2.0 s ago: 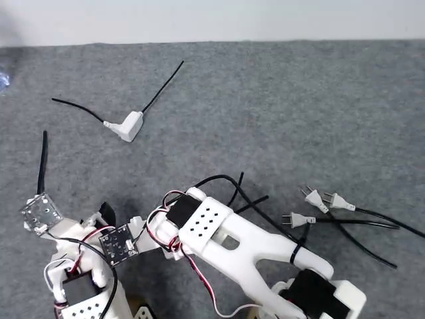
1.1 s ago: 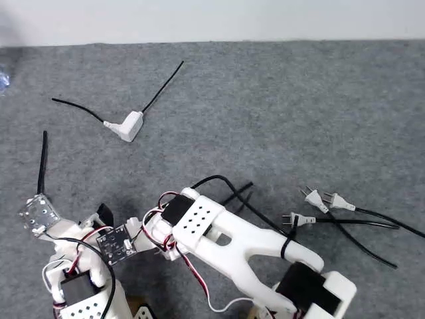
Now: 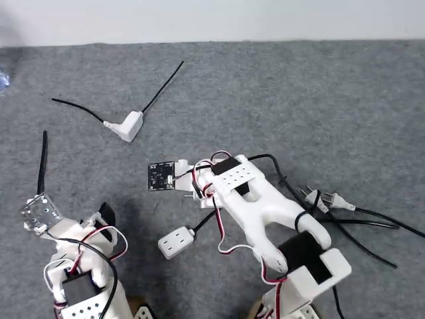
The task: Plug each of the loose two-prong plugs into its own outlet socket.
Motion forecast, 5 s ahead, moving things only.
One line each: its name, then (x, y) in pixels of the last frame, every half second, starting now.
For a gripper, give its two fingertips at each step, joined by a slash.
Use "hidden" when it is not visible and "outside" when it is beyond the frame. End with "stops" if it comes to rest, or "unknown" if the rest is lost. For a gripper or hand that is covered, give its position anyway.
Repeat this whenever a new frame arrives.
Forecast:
white outlet socket with black cord: (176, 243) (176, 243) (176, 243) hidden hidden hidden hidden hidden hidden (199, 211) (198, 212)
left gripper: (82, 219)/(105, 203) (82, 219)/(105, 203) (82, 219)/(105, 203) (80, 221)/(102, 204) (77, 223)/(98, 205) stops
right gripper: (210, 204)/(207, 176) (203, 205)/(203, 169) (189, 233)/(178, 207) (187, 240)/(177, 216) (186, 247)/(176, 226) (190, 247)/(181, 228) (211, 222)/(207, 201) (210, 219)/(206, 198) (206, 218)/(200, 197) (209, 203)/(205, 182) (205, 197)/(201, 178)

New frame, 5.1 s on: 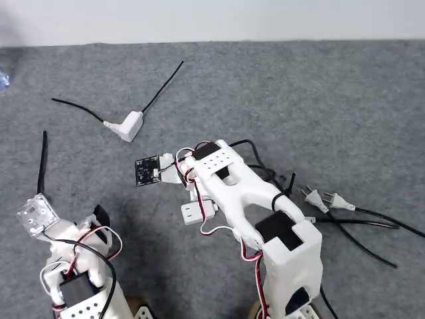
left gripper: (76, 223)/(98, 205) (76, 223)/(98, 205) (108, 167)/(133, 159) (151, 167)/(169, 163) (147, 171)/(166, 167) (142, 170)/(162, 162) (137, 168)/(159, 156) (110, 182)/(134, 165) (77, 204)/(106, 191) (85, 211)/(110, 202) (85, 211)/(110, 202)
right gripper: (204, 197)/(199, 178) (204, 196)/(199, 179) (193, 187)/(196, 173) (194, 189)/(197, 175) (196, 204)/(199, 188) (197, 205)/(200, 189) (197, 207)/(201, 190) (196, 206)/(196, 188) (198, 213)/(189, 193) (201, 220)/(190, 200) (201, 220)/(190, 200)

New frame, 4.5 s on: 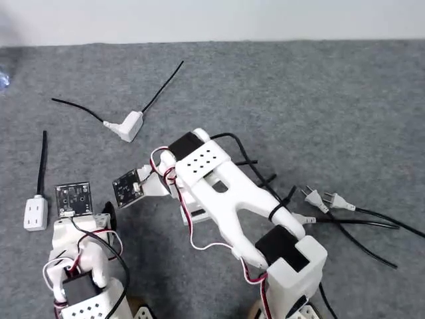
white outlet socket with black cord: (198, 212) (198, 212) (198, 212) (198, 212) (196, 208) (193, 203) stops
white two-prong plug with black cord: (204, 187) (204, 187) (204, 186) (204, 185) (206, 179) (207, 174) (208, 172) stops
right gripper: (201, 220)/(190, 200) (201, 220)/(190, 200) (201, 220)/(191, 200) (201, 220)/(191, 199) (204, 203)/(197, 184) (207, 186)/(203, 168) (209, 181)/(205, 163) (211, 180)/(207, 162) stops

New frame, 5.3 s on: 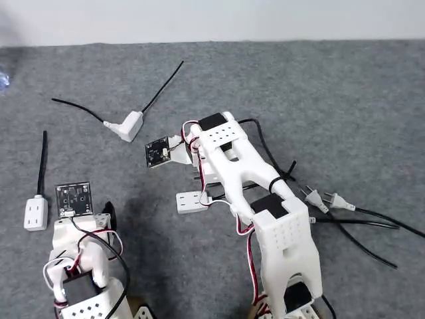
left gripper: (85, 211)/(110, 202) (85, 211)/(110, 202) (90, 208)/(115, 199) (103, 194)/(128, 186) (120, 174)/(142, 169) (129, 161)/(151, 158) (129, 161)/(150, 158) (128, 161)/(149, 158) (130, 164)/(153, 159) (131, 163)/(154, 156) (71, 199)/(96, 181)
right gripper: (214, 181)/(209, 165) (213, 182)/(208, 167) (209, 179)/(205, 165) (198, 176)/(196, 162) (186, 180)/(187, 165) (178, 183)/(182, 168) (177, 184)/(181, 169) (177, 186)/(181, 171) (180, 186)/(185, 171) (184, 179)/(189, 164) (192, 185)/(191, 167)

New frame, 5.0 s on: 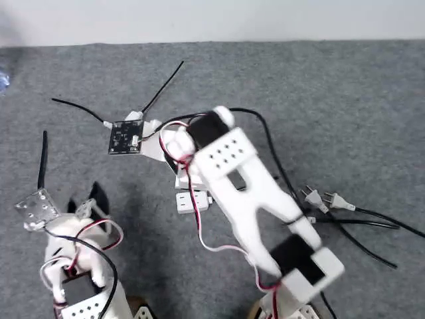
left gripper: (71, 199)/(96, 181) (70, 204)/(94, 188) (69, 209)/(92, 195) (68, 214)/(90, 202) (68, 214)/(90, 202) (68, 214)/(90, 202) (68, 214)/(90, 202) (68, 214)/(90, 202) (72, 212)/(94, 201) stops
right gripper: (192, 185)/(191, 167) (193, 193)/(189, 174) (194, 201)/(186, 181) (195, 209)/(184, 188) (192, 210)/(181, 190) (191, 211)/(180, 192) (196, 213)/(187, 194) (197, 179)/(193, 159) (201, 183)/(202, 163) (197, 185)/(197, 165) (195, 183)/(194, 165)

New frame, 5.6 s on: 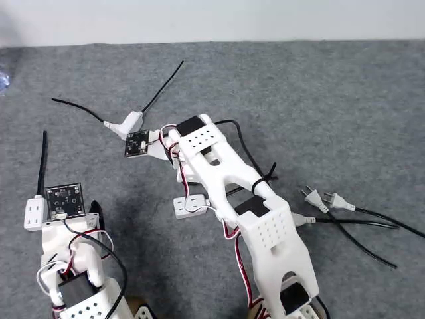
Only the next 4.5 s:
left gripper: (72, 212)/(94, 201) (73, 212)/(95, 200) (93, 195)/(121, 186) (125, 170)/(162, 165) (134, 168)/(171, 165) (136, 169)/(175, 166) (137, 171)/(177, 168) (137, 171)/(176, 168) (137, 171)/(176, 169) (133, 169)/(171, 167)
right gripper: (192, 181)/(190, 165) (193, 181)/(191, 166) (187, 178)/(188, 163) (181, 177)/(186, 163) (185, 183)/(191, 169) (193, 187)/(198, 173) (194, 189)/(200, 175) (194, 192)/(199, 178) (193, 196)/(197, 181) (191, 191)/(196, 177)

